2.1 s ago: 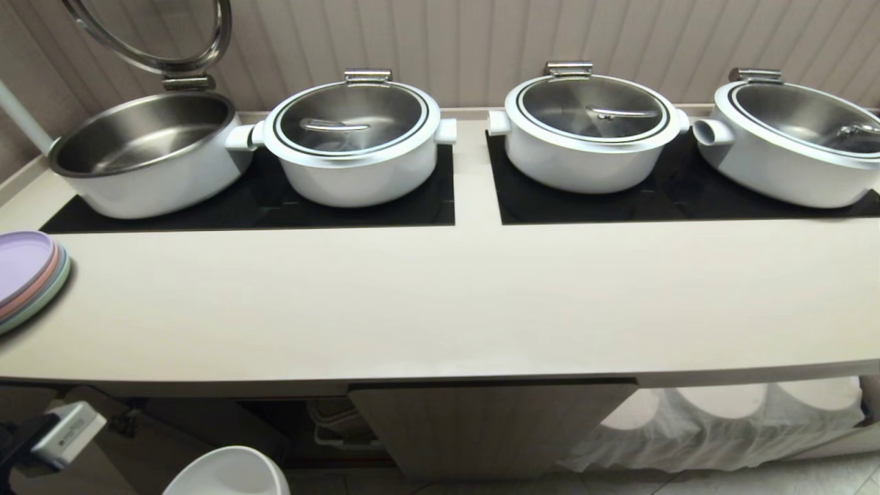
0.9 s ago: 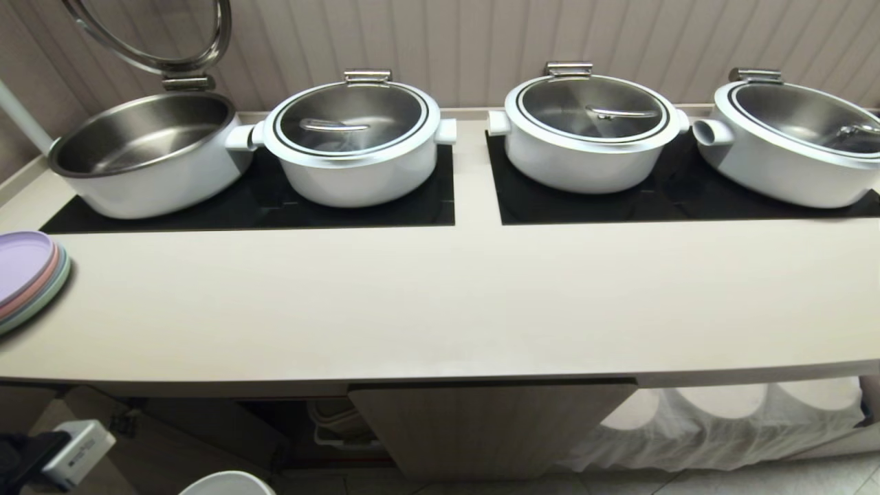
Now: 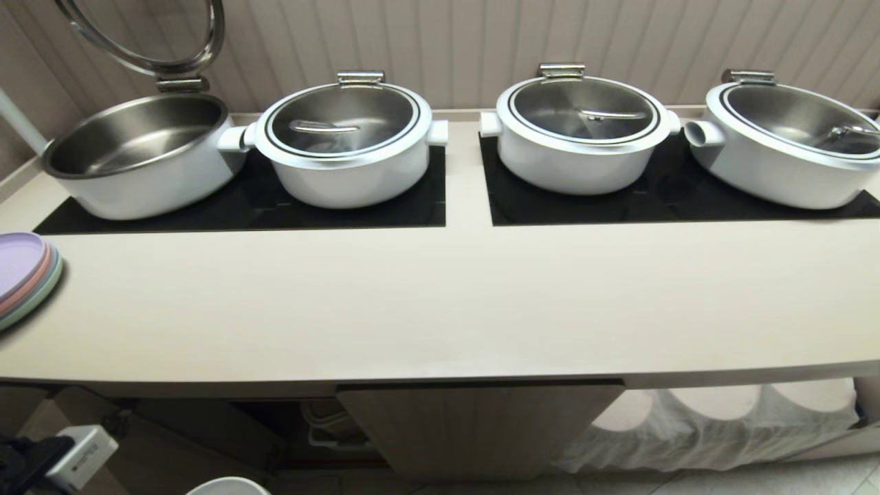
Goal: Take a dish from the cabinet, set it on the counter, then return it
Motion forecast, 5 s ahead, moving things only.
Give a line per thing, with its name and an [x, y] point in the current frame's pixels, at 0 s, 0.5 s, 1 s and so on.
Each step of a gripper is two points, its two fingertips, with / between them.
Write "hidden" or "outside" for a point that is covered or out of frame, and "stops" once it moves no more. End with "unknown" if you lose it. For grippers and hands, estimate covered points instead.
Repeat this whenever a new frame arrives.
white bowl: [223, 494] [223, 494] [223, 494] [227, 481] [232, 468] [239, 451] [277, 392] [315, 333] [342, 289] [341, 285] [342, 282]
robot's left gripper: outside outside outside outside [171, 494]/[176, 494] [197, 437]/[202, 436] [268, 340]/[272, 338] [297, 309]/[301, 307] [297, 293]/[301, 291] stops

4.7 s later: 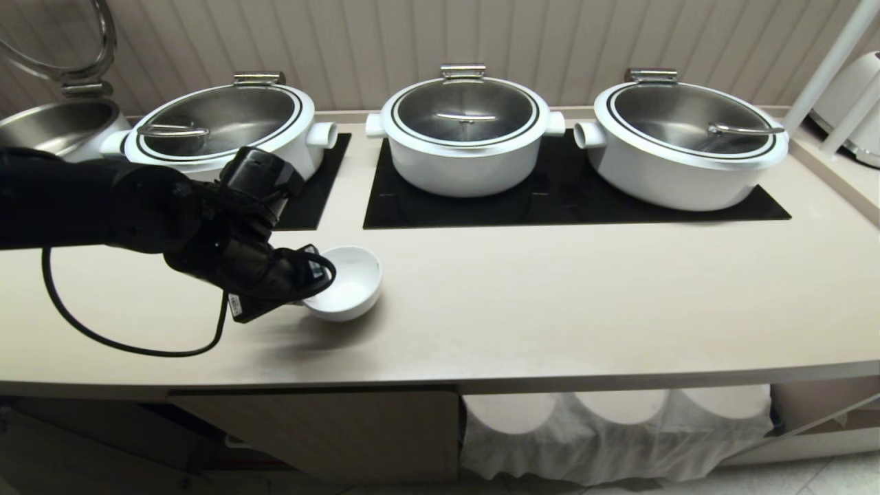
robot's left gripper: [298, 295]/[302, 293] [299, 292]/[303, 290] [291, 295]/[311, 286] [278, 292]/[326, 268] [266, 282]/[327, 253] [253, 276]/[322, 249] [236, 268]/[312, 250] [225, 272]/[298, 256] [251, 277]/[258, 275] [246, 290]/[249, 289] [219, 297]/[221, 297]

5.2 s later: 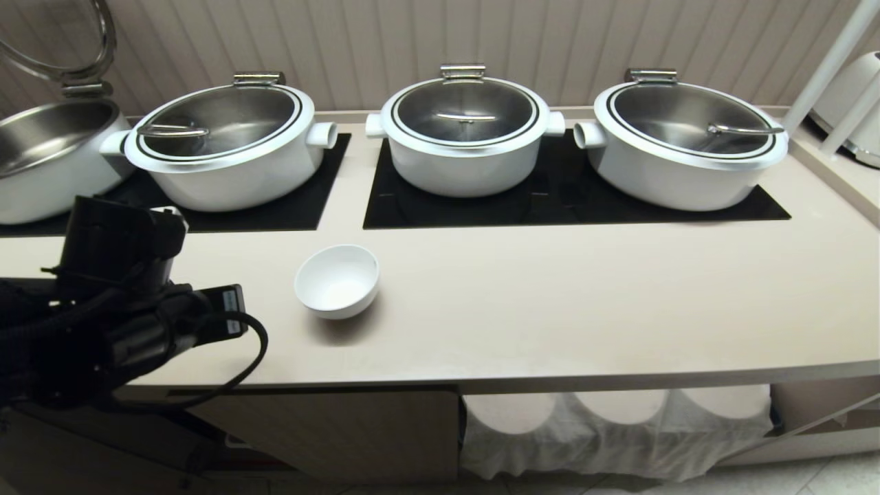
robot's left gripper: [209, 300]/[212, 300] [153, 316]/[156, 316] [52, 403]/[56, 402] [5, 479]/[9, 478] outside outside outside outside outside stops

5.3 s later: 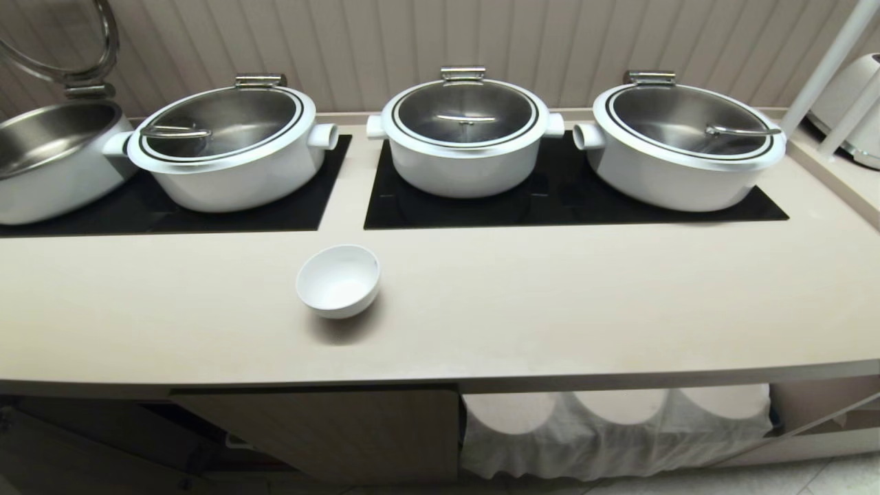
robot's left gripper: outside outside outside outside outside outside outside outside [76, 449]/[79, 450] [141, 364]/[143, 364] [199, 312]/[201, 312]

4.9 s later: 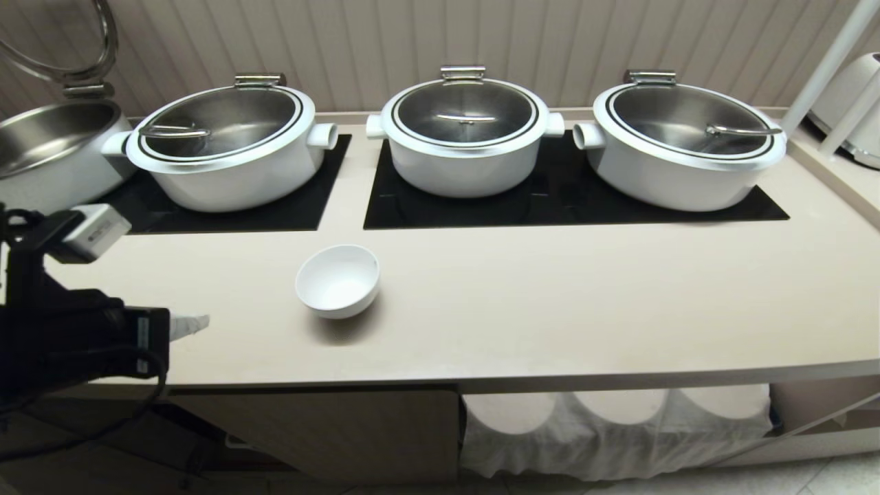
robot's left gripper: [194, 314]/[196, 314] [234, 293]/[236, 293] [270, 266]/[272, 266] [277, 270]/[279, 270] [269, 273]/[281, 272] [244, 276]/[293, 270] [239, 284]/[301, 277] [249, 293]/[313, 286] [258, 294]/[322, 287] [265, 293]/[328, 286] [268, 293]/[331, 286]

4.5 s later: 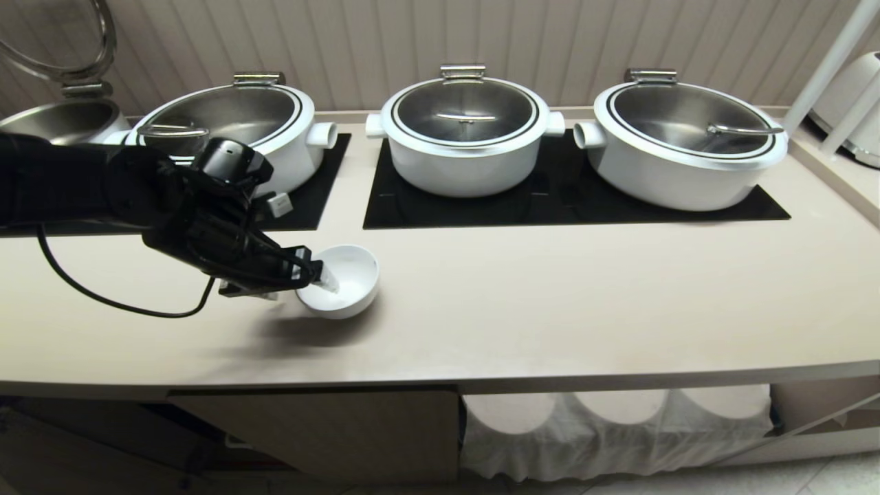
white bowl: [337, 282] [337, 282] [337, 282] [337, 281] [337, 279] [332, 279] [322, 284] [304, 299] [287, 315] [261, 356] [234, 408]
robot's left gripper: [265, 292]/[328, 286] [269, 293]/[331, 286] [275, 292]/[327, 287] [301, 283]/[306, 283] [299, 282]/[305, 281] [296, 282]/[301, 281] [288, 282]/[294, 281] [272, 297]/[278, 295] [251, 316]/[257, 313] [218, 364]/[225, 361] [191, 410]/[199, 407]

